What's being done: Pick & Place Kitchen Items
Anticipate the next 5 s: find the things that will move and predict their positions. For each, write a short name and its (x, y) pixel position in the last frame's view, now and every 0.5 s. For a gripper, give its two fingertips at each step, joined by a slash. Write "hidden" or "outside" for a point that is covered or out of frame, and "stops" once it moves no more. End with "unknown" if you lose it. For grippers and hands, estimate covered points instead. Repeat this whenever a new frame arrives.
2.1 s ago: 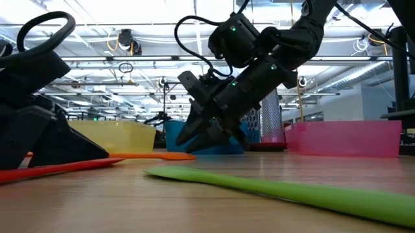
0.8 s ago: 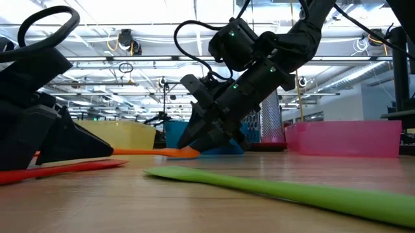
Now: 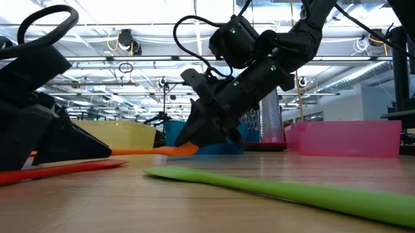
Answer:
orange silicone spoon: (113, 152) (88, 145) (90, 145) (95, 145) (126, 132) (201, 98) (266, 73) (313, 81) (325, 105) (323, 130) hidden
robot's left gripper: (107, 148)/(109, 152) (113, 147)/(115, 151) (114, 146)/(116, 150) (127, 112)/(132, 116) (128, 58)/(131, 53) (126, 55)/(128, 50) stops
robot's right gripper: (167, 145)/(172, 149) (156, 128)/(156, 129) (157, 131)/(157, 131) (158, 131)/(158, 131) (164, 121)/(164, 121) (229, 66)/(229, 66) (302, 51)/(302, 51) (355, 63)/(356, 63) (345, 80)/(345, 80) (342, 115)/(343, 115) (322, 121)/(325, 121)

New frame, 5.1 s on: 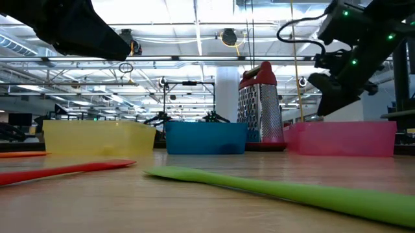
orange silicone spatula: (13, 155) (13, 155) (13, 155) (13, 155) (13, 155) (13, 155) (14, 155) (18, 156) (38, 154) (48, 158) (53, 159)
robot's left gripper: (126, 56)/(129, 49) (118, 68)/(119, 54) (107, 59)/(106, 35) (85, 108)/(85, 104) outside outside outside outside outside (9, 143)/(9, 143) (11, 143)/(10, 140)
robot's right gripper: (316, 119)/(320, 118) (290, 105)/(296, 107) (259, 43)/(260, 49) (247, 40)/(248, 46) (241, 58)/(243, 64) (239, 61)/(241, 68) (238, 56)/(240, 63) (238, 54)/(240, 61) (237, 51)/(239, 59) (237, 50)/(239, 58) (211, 44)/(210, 51)

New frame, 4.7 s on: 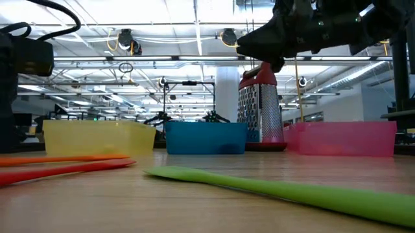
orange silicone spatula: (52, 159) (55, 159) (57, 159) (63, 159) (71, 158) (83, 157) (97, 156) (109, 153) (116, 149) (119, 148) (125, 146)
red silicone spoon: (58, 171) (58, 171) (58, 171) (59, 171) (59, 170) (63, 170) (67, 171) stops
robot's left gripper: (12, 144)/(11, 143) (13, 144)/(10, 140) (11, 175)/(8, 175) (3, 177)/outside (21, 169)/(17, 171) (40, 165)/(36, 169) (62, 161)/(59, 165) (84, 154)/(84, 158) (97, 154)/(97, 158) (94, 162)/(95, 164) (95, 152)/(100, 153)
robot's right gripper: (234, 47)/(234, 54) (199, 55)/(199, 62) (196, 49)/(196, 56) (190, 37)/(190, 45) (144, 82)/(146, 88) (149, 126)/(152, 131) (159, 143)/(161, 148) (165, 153)/(168, 157) (166, 153)/(167, 153) (167, 152)/(167, 153) (167, 149)/(167, 150)

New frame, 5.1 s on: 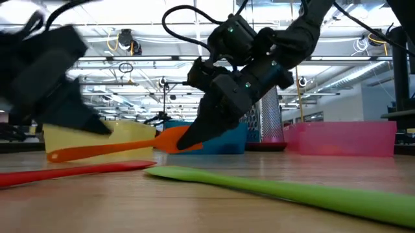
orange silicone spatula: (126, 146) (193, 89) (285, 82) (336, 116) (344, 129) hidden hidden hidden hidden hidden hidden
robot's left gripper: (103, 133)/(108, 133) (122, 91)/(127, 86) (120, 95)/(125, 89) (122, 95)/(127, 89) (127, 100)/(133, 95) (120, 111)/(124, 105) (117, 102)/(116, 91) (76, 110)/(67, 89) (5, 105)/outside outside (21, 177)/outside
robot's right gripper: (172, 149)/(172, 149) (219, 92)/(219, 92) (307, 81)/(308, 81) (362, 113)/(363, 112) (360, 129)/(363, 127) (332, 128)/(340, 126) (265, 92)/(270, 93) (252, 63)/(252, 67) (235, 55)/(236, 57) stops

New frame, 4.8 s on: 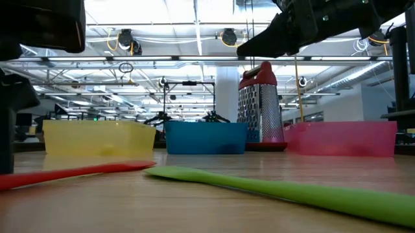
red silicone spoon: (68, 173) (74, 172) (76, 167) (81, 162) stops
robot's left gripper: (5, 181)/outside (44, 175)/(22, 182) (45, 173)/(34, 180) (83, 158)/(78, 165) (90, 165)/(83, 172) (88, 174)/(87, 174) (92, 171)/(92, 172) (92, 169)/(91, 171) (51, 156)/(43, 162) (47, 162)/(46, 164) (37, 165)/(36, 166)
robot's right gripper: (234, 54)/(234, 56) (234, 55)/(234, 57) (235, 57)/(236, 61) (234, 61)/(235, 65) (212, 80)/(210, 84) (174, 124)/(175, 123) (152, 163)/(155, 158) (161, 170)/(162, 166) (161, 169)/(162, 168) (159, 165)/(159, 165) (151, 155)/(152, 152)

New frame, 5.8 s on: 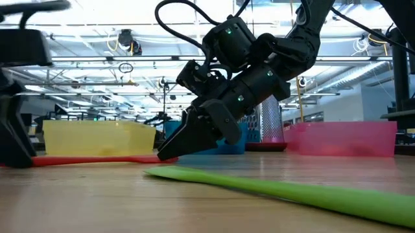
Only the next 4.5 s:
red silicone spoon: (84, 160) (82, 161) (84, 161) (89, 160) (98, 158) (107, 157) (114, 155) (133, 150) (191, 117) (242, 78)
robot's left gripper: (5, 174)/outside (16, 175)/(10, 175) (29, 171)/(21, 173) (31, 170)/(25, 171) (42, 158)/(38, 159) (65, 154)/(63, 156) (73, 154)/(72, 155) (75, 154)/(71, 157) (78, 154)/(76, 158) (79, 154)/(77, 157)
robot's right gripper: (154, 159)/(155, 154) (152, 157)/(154, 152) (152, 157)/(155, 153) (148, 150)/(151, 147) (153, 151)/(158, 157) (161, 153)/(164, 164) (161, 157)/(161, 160) (164, 158)/(164, 158) (226, 122)/(226, 122) (287, 67)/(288, 67)

